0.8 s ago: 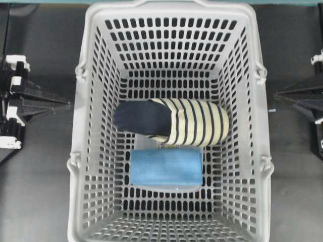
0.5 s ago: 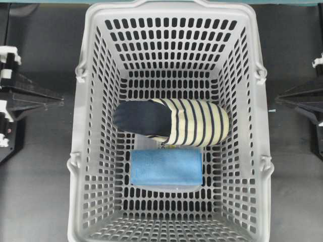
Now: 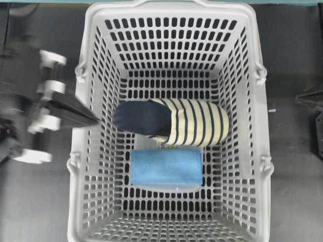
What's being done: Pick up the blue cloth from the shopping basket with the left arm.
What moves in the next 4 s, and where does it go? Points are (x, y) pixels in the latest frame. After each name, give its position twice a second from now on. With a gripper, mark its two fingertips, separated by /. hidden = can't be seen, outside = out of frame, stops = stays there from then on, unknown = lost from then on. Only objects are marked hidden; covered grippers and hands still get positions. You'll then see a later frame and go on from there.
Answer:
blue cloth: (166, 167) (166, 167) (166, 167) (166, 167) (172, 161) (178, 155) (181, 149) (172, 147) (162, 146)
left gripper: (99, 120)/(99, 123) (116, 127)/(116, 143) (133, 134)/(133, 163) (150, 141)/(150, 183) (149, 143)/(149, 173) (148, 145)/(148, 163) (146, 146)/(146, 154) (135, 146)/(135, 154) (125, 146)/(125, 154)
right gripper: (295, 97)/(295, 100) (292, 92)/(294, 104) (289, 87)/(293, 108) (286, 82)/(291, 112) (286, 81)/(291, 112) (286, 80)/(291, 111) (288, 79)/(292, 111) (293, 78)/(297, 110) (299, 76)/(302, 108)

